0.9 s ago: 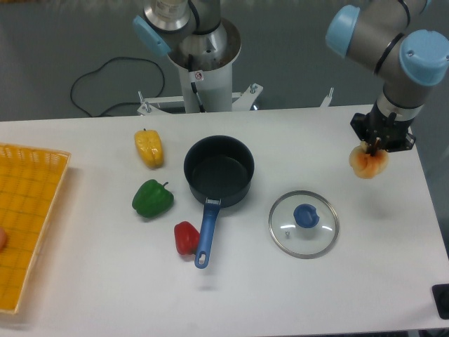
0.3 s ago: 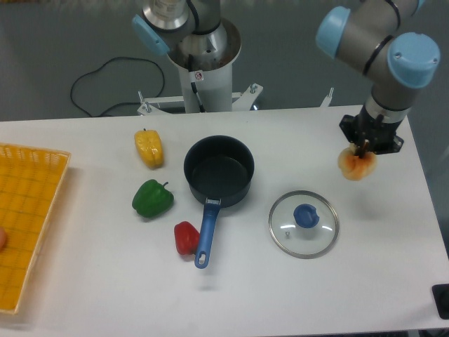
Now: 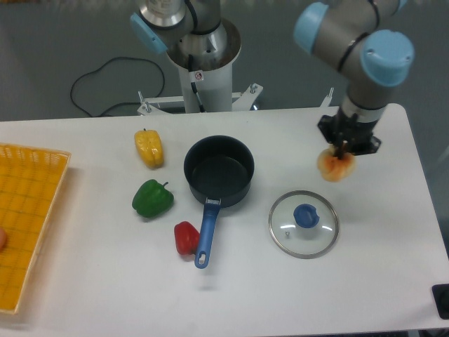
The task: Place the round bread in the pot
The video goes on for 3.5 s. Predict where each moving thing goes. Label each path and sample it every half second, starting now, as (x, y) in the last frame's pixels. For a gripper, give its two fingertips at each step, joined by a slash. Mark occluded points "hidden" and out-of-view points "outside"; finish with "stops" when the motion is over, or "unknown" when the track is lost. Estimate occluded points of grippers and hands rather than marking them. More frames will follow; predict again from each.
round bread: (336, 165) (271, 176) (222, 181) (211, 164) (214, 166) (216, 168) (207, 167) (203, 167)
gripper: (341, 153)/(341, 153) (274, 164)/(274, 164) (222, 172)/(222, 172) (214, 154)/(214, 154) (217, 151)/(217, 151) (225, 161)/(214, 155) (237, 164)/(213, 151) (261, 165)/(228, 151)

